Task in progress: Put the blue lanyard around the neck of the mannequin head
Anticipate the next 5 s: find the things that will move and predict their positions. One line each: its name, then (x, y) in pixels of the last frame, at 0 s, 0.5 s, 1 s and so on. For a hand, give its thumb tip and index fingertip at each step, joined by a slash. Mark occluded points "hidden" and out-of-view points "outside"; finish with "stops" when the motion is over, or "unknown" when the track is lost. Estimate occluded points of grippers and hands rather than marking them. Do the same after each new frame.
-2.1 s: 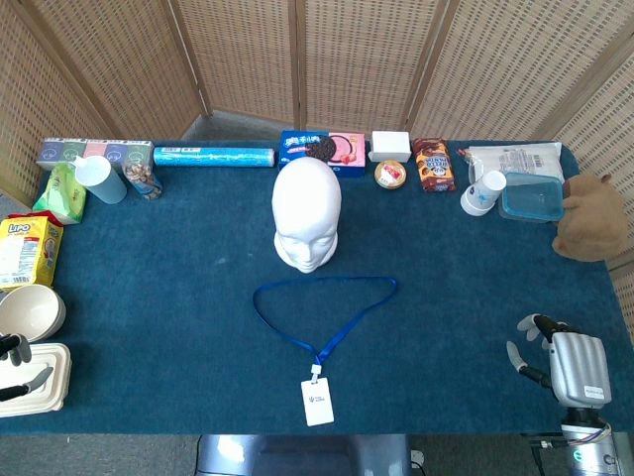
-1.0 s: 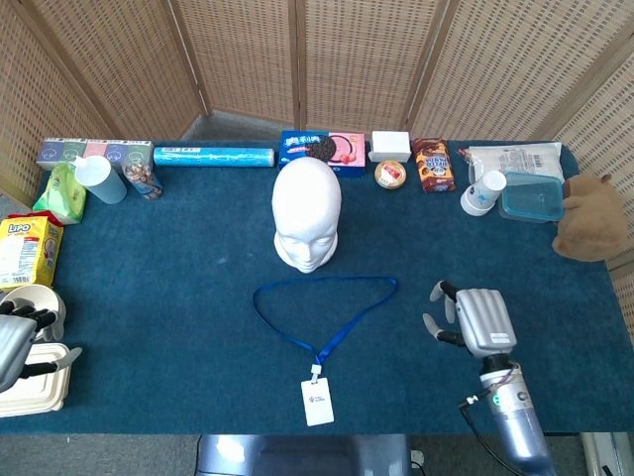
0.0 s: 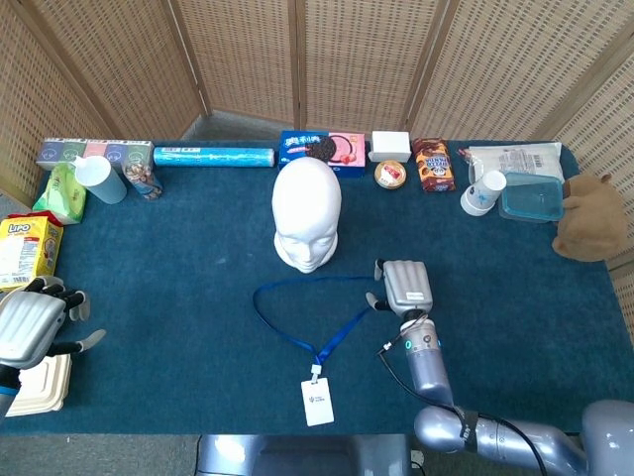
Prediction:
left robot hand: (105, 331)/(85, 317) (100, 332)/(80, 318) (97, 336)/(77, 323) (96, 337)/(76, 324) (94, 337)/(74, 324) (93, 338)/(73, 325) (93, 337)/(73, 325) (110, 330)/(92, 316) (160, 315)/(140, 302) (207, 305)/(187, 296) (235, 301)/(220, 292)
right robot hand: (368, 294)/(377, 279) (369, 290)/(379, 276) (374, 285)/(383, 274) (376, 284)/(385, 274) (381, 281)/(389, 275) (386, 280)/(393, 276) (388, 280)/(392, 277) (386, 281)/(389, 277) (381, 284)/(384, 278) (381, 287)/(383, 281) (385, 289)/(387, 283)

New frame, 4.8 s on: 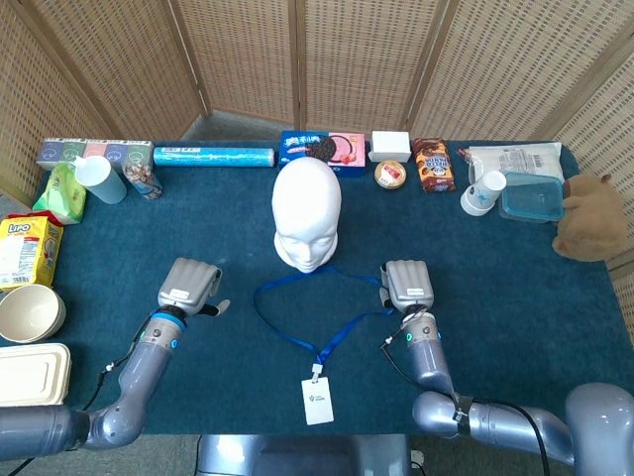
left robot hand: (229, 301)/(213, 294) (244, 299)/(230, 291) (259, 299)/(244, 291) (261, 300)/(246, 291) (262, 301)/(247, 292) (261, 300)/(248, 293) (261, 298)/(250, 293) (261, 298)/(253, 293) (260, 298)/(253, 294) (259, 297)/(253, 293) (257, 294)/(252, 290)
right robot hand: (382, 289)/(384, 283) (388, 290)/(390, 284) (390, 290)/(391, 285) (392, 290)/(393, 285) (394, 291)/(395, 285) (397, 291)/(398, 286) (400, 290)/(401, 285) stops

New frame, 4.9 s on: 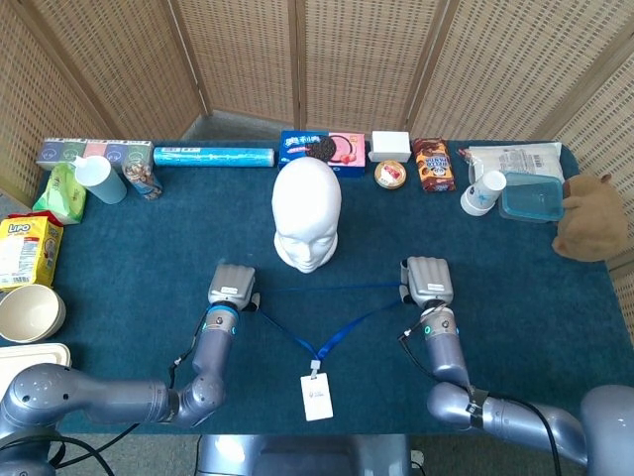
blue lanyard with white badge: (326, 345) (324, 339) (313, 328) (295, 303) (284, 275) (289, 250) (292, 227) (290, 214) (296, 208) (300, 205) (302, 205)
left robot hand: (258, 295)/(253, 291) (255, 290)/(250, 286) (239, 277)/(234, 271) (210, 265)/(203, 266) (198, 247)/(191, 245) (203, 223)/(196, 221) (207, 201)/(200, 199) (207, 185)/(200, 184) (205, 184)/(198, 183) (209, 185)/(202, 184) (213, 183)/(206, 182)
right robot hand: (402, 287)/(403, 282) (403, 286)/(405, 281) (393, 289)/(395, 283) (380, 294)/(382, 288) (379, 277)/(380, 270) (381, 238)/(383, 232) (380, 201)/(382, 194) (376, 170)/(378, 163) (392, 158)/(395, 150) (398, 154)/(400, 147) (397, 150)/(399, 143)

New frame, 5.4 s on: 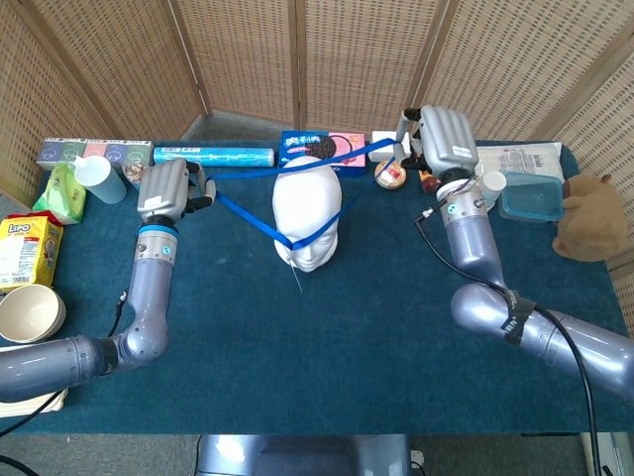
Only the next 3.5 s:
blue lanyard with white badge: (302, 203) (306, 207) (314, 213) (321, 231) (325, 255) stops
left robot hand: (212, 181)/(205, 180) (222, 183)/(214, 184) (237, 195)/(223, 174) (246, 203)/(226, 163) (235, 202)/(211, 158) (201, 219)/(181, 171) (155, 265)/(143, 212) (130, 298)/(118, 243)
right robot hand: (397, 146)/(399, 140) (398, 150)/(400, 144) (394, 154)/(396, 140) (382, 153)/(389, 133) (373, 147)/(387, 125) (396, 163)/(408, 134) (442, 218)/(451, 185) (470, 262)/(478, 230)

